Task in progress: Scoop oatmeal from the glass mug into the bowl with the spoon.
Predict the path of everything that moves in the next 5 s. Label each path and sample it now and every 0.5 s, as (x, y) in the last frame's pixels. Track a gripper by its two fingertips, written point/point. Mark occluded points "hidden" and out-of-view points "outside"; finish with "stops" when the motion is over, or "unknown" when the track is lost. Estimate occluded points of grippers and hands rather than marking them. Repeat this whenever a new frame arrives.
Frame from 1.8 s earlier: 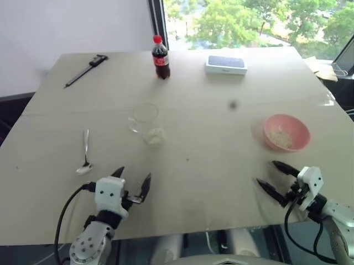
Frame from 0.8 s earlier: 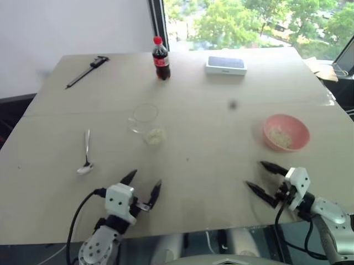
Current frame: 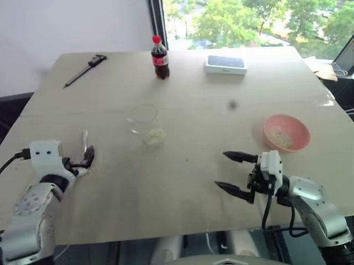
metal spoon: (86, 155) (84, 154) (100, 127) (116, 100) (175, 123) (197, 142) (203, 146) (203, 160) (204, 165) (205, 163) (210, 152)
left gripper: (61, 149)/(92, 146) (79, 157)/(92, 156) (95, 132)/(105, 132) (112, 107)/(118, 108) (168, 128)/(172, 131) (191, 145)/(194, 148) (197, 149)/(200, 152) (198, 161)/(201, 164) (200, 167)/(203, 170) (198, 160)/(203, 169) (166, 150)/(176, 160)
right gripper: (215, 182)/(223, 153) (212, 179)/(221, 150) (213, 166)/(223, 139) (214, 152)/(225, 129) (206, 133)/(216, 118) (196, 129)/(206, 118) (197, 130)/(207, 119) (207, 143)/(208, 128) (209, 143)/(209, 134) (208, 139)/(209, 136) (217, 129)/(218, 126)

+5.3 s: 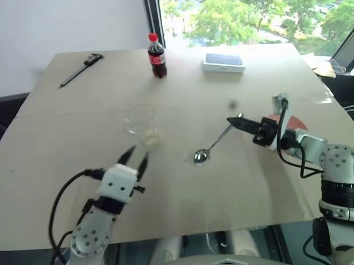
metal spoon: (216, 142) (217, 134) (216, 127) (216, 125) (216, 118) (212, 108) (199, 97) (194, 115) (195, 115) (203, 107) (212, 100)
glass mug: (148, 125) (148, 125) (148, 125) (148, 125) (149, 125) (158, 123) (184, 120) (190, 120) (190, 121) stops
left gripper: (136, 145)/(149, 152) (116, 134)/(130, 139) (116, 122)/(128, 126) (122, 115)/(133, 119) (129, 111)/(136, 115) (141, 110)/(144, 112) (171, 105)/(173, 108) (179, 101)/(181, 104) (179, 101)/(182, 104) (181, 101)/(184, 104) (182, 99)/(184, 102)
right gripper: (227, 119)/(228, 118) (228, 112)/(230, 111) (228, 106)/(231, 104) (228, 103)/(231, 102) (228, 96)/(231, 95) (223, 85)/(226, 83) (205, 71)/(207, 68) (188, 100)/(189, 97) (193, 98)/(195, 95) (208, 85)/(210, 83) (222, 76)/(224, 75)

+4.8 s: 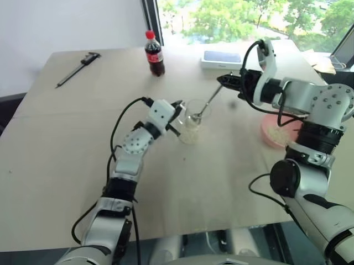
metal spoon: (209, 103) (216, 96) (223, 91) (224, 92) (227, 90) (234, 84) (259, 89) (286, 97) (304, 113) (297, 116) (300, 111)
glass mug: (192, 121) (194, 118) (197, 114) (200, 111) (204, 110) (205, 109) (201, 108) (199, 108) (200, 108) (196, 109) (192, 111)
left gripper: (182, 100)/(184, 103) (183, 98)/(185, 101) (185, 95)/(188, 97) (186, 93)/(189, 96) (189, 92)/(192, 95) (189, 92)/(191, 95) (185, 91)/(188, 94) (184, 91)/(187, 93) (186, 91)/(188, 93) (181, 92)/(184, 95) (177, 95)/(180, 97)
right gripper: (217, 79)/(219, 77) (231, 72)/(233, 70) (244, 68)/(246, 66) (246, 75)/(248, 72) (252, 75)/(253, 72) (261, 70)/(263, 67) (288, 81)/(290, 78) (317, 93)/(319, 90) (337, 106)/(338, 103) (315, 100)/(317, 98) (316, 90)/(318, 88)

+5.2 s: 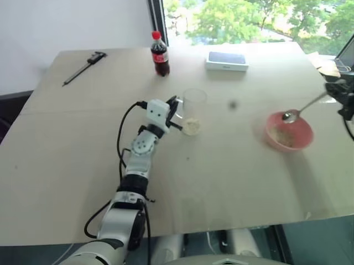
metal spoon: (305, 108) (279, 82) (235, 89) (203, 107) (183, 118) (183, 119) (182, 119) (181, 123) (182, 125) stops
glass mug: (191, 112) (191, 116) (186, 119) (181, 122) (178, 123) (178, 124) (176, 125) stops
left gripper: (176, 96)/(179, 98) (176, 100)/(179, 103) (169, 103)/(172, 105) (163, 106)/(167, 108) (160, 108)/(163, 110) (159, 108)/(163, 110) (158, 109)/(163, 112) (152, 114)/(161, 118) (147, 119)/(157, 123) (137, 134)/(152, 140) (129, 160)/(153, 170)
right gripper: (325, 86)/(326, 84) (310, 68)/(312, 65) (259, 60)/(264, 57) (216, 64)/(223, 61) (198, 60)/(207, 57) (203, 61)/(212, 58) (201, 60)/(210, 58) (204, 65)/(212, 63) (206, 71)/(215, 69) (221, 100)/(232, 95) (232, 155)/(246, 141)

